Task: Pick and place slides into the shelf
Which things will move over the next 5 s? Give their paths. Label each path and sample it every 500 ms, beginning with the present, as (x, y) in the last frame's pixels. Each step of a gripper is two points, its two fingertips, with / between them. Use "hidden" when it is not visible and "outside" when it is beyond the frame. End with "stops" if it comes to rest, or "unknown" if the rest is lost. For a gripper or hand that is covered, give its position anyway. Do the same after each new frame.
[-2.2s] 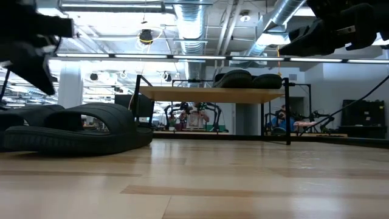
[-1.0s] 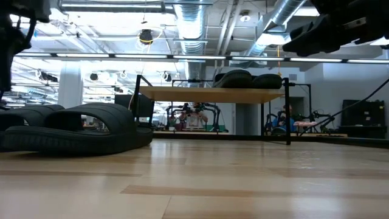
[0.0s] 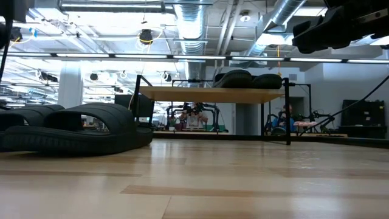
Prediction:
black slide sandal: (27, 125) (27, 125) (28, 124) (33, 122) (28, 122) (26, 111) (35, 80) (54, 69) (81, 60) (111, 44) (144, 9)
robot's left gripper: outside outside outside outside outside outside outside (20, 53)/(20, 53) (64, 41)/(64, 41) (94, 31)/(94, 31) outside

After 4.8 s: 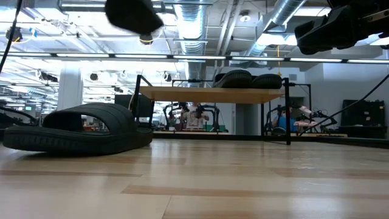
black slide sandal: (133, 12) (159, 5) (165, 21) (166, 51) (162, 59) (162, 60) (159, 66) (160, 68) (161, 68) (160, 69) (156, 73)
robot's left gripper: (121, 2)/(121, 2) outside (165, 3)/(165, 3) (168, 35)/(168, 35) (165, 42)/(165, 42) (166, 43)/(166, 43) (159, 55)/(159, 55) (162, 58)/(162, 58) stops
robot's right gripper: (298, 44)/(298, 44) (298, 44)/(298, 44) (299, 47)/(299, 47) (300, 49)/(300, 49) (301, 52)/(301, 52) stops

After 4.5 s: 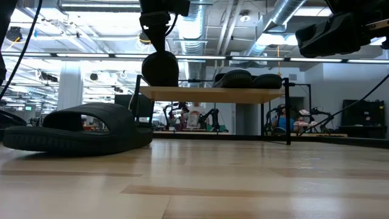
black slide sandal: (160, 69) (156, 73) (151, 77) stops
wooden shelf with black frame: (211, 102) (207, 102) (203, 102) stops
black slide sandal: (233, 79) (228, 79) (224, 79) stops
black slide sandal: (265, 82) (260, 82) (256, 82) stops
robot's left gripper: (164, 58)/(164, 58) (163, 59)/(163, 59) (149, 82)/(149, 82) (151, 82)/(151, 82) (152, 81)/(151, 83) (144, 81)/(142, 84) (147, 72)/(145, 74) (130, 58)/(128, 56) (122, 34)/(116, 26) (84, 52)/(69, 42) (57, 102)/(32, 97)

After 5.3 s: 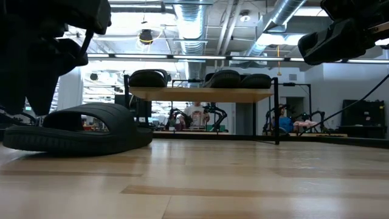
black slide sandal: (80, 131) (79, 131) (78, 131) (77, 131) (79, 131) (74, 132) (69, 122) (68, 89) (72, 71) (82, 55) (128, 33)
robot's left gripper: (47, 117)/(20, 116) (48, 135)/(24, 138) (68, 144)/(49, 147) (65, 161)/(45, 167) (29, 170)/(26, 170) (21, 155)/(21, 155) outside outside outside outside outside

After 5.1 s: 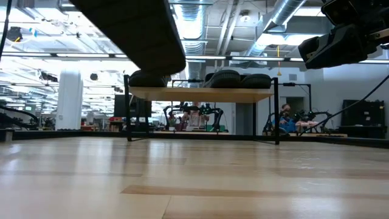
black slide sandal: (137, 29) (169, 21) (188, 17) (194, 20) (190, 30) (188, 39) (187, 48) (185, 61) (185, 71) (184, 75) (185, 76)
robot's left gripper: outside outside outside outside (184, 2)/(184, 2) (187, 14)/(187, 14) (184, 21)/(184, 21) (182, 41)/(182, 41) (182, 59)/(182, 59) (182, 70)/(182, 70) (184, 68)/(184, 68)

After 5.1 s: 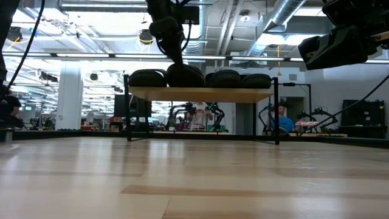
robot's left gripper: (183, 68)/(183, 68) (183, 68)/(183, 68) (182, 68)/(182, 68) (185, 29)/(185, 27) outside (136, 30)/(135, 25) (103, 36)/(98, 30) (95, 43)/(89, 37) stops
robot's right gripper: (308, 67)/(308, 67) (308, 67)/(308, 67) (308, 67)/(308, 67) (314, 39)/(314, 39) (317, 24)/(317, 24) (320, 31)/(320, 31) (323, 33)/(323, 33) (321, 35)/(321, 35) (316, 45)/(316, 45) (318, 56)/(318, 56) (318, 56)/(318, 56)

